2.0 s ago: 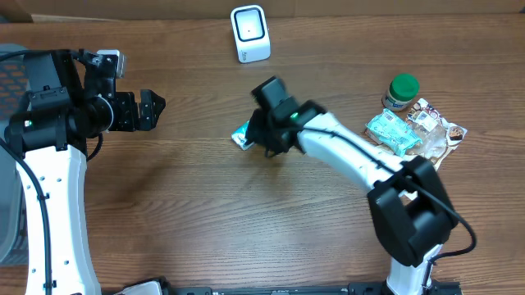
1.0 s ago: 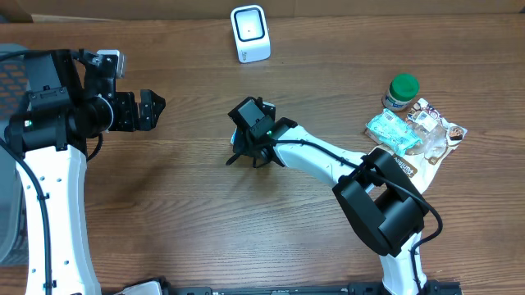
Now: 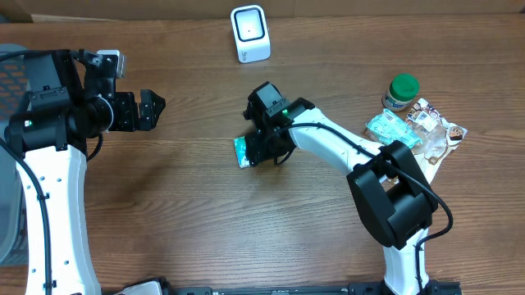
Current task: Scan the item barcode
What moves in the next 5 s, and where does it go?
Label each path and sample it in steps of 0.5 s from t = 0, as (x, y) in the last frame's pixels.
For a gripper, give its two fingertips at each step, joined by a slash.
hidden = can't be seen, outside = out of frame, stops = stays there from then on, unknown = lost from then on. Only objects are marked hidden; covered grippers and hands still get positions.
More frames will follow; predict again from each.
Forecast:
small teal tissue pack: (248, 151) (248, 145) (251, 120) (260, 103) (266, 69) (273, 35) (273, 9) (249, 16) (242, 27) (238, 39) hidden
robot's right gripper: (250, 157)/(262, 153) (253, 160)/(254, 160) (261, 127)/(261, 127) (267, 123)/(267, 123) (266, 120)/(266, 120) (279, 139)/(280, 139) outside (256, 23)/(256, 23) (257, 31)/(257, 31) (249, 51)/(249, 51) (262, 111)/(262, 111)

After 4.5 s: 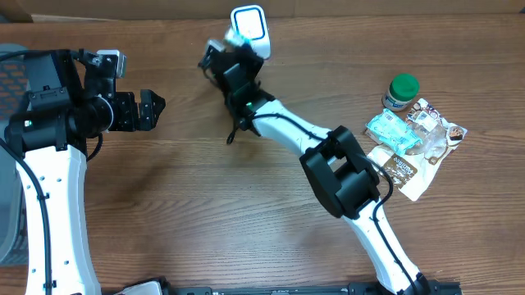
small teal tissue pack: (238, 39) hidden hidden hidden (395, 129) stops
robot's right gripper: (249, 51)/(249, 51) (262, 111)/(262, 111) (360, 136)/(360, 136) (380, 130)/(405, 141) (348, 127)/(394, 131) (382, 202)/(432, 190) (420, 166)/(479, 171) (378, 151)/(426, 142) (361, 168)/(404, 156) (355, 172)/(395, 162) (355, 172)/(395, 162)

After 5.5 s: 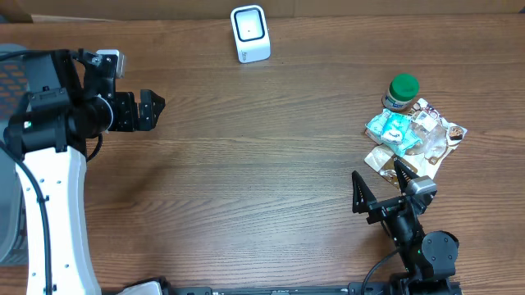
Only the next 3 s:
robot's left gripper: (114, 103)/(158, 103) (129, 152)/(177, 160) (136, 154)/(184, 166) (150, 168)/(194, 179) stops

